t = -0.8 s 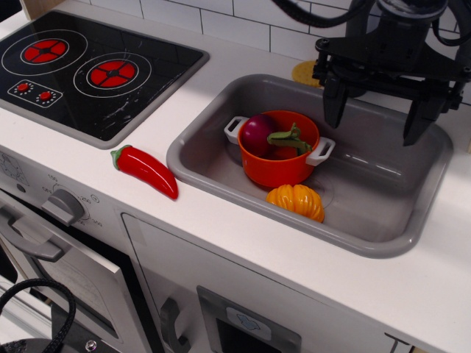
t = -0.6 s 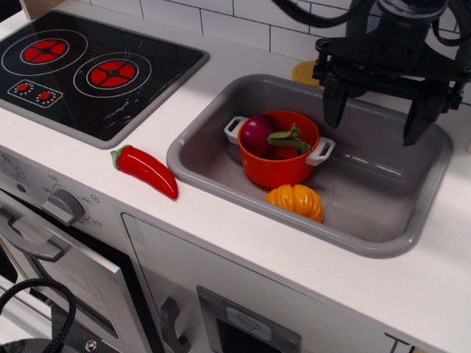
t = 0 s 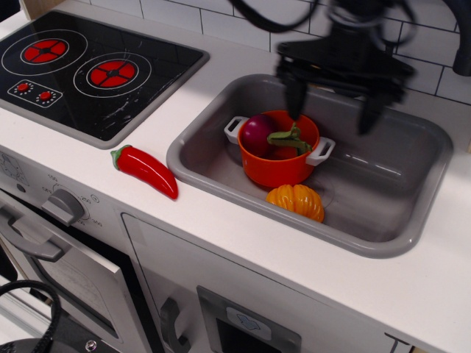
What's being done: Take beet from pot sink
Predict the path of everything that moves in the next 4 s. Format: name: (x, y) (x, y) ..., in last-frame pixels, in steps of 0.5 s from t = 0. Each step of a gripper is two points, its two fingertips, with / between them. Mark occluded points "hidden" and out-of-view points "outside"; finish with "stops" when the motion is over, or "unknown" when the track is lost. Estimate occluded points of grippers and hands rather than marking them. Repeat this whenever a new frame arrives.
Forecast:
purple beet with green stems: (269, 138) (269, 138) (269, 138) (269, 138) (279, 136) (310, 88) (364, 133) (369, 186) (352, 206)
orange pot with white handles: (279, 149) (279, 149) (279, 149) (279, 149) (286, 152) (289, 151) stops
black robot gripper: (294, 120)/(363, 134) (269, 127)/(328, 136) (277, 135)/(321, 141) (287, 142)/(312, 145) (292, 126)/(304, 128) (310, 69)/(321, 70) (362, 110)/(374, 112) (373, 169)/(387, 172) (367, 196)/(393, 199)

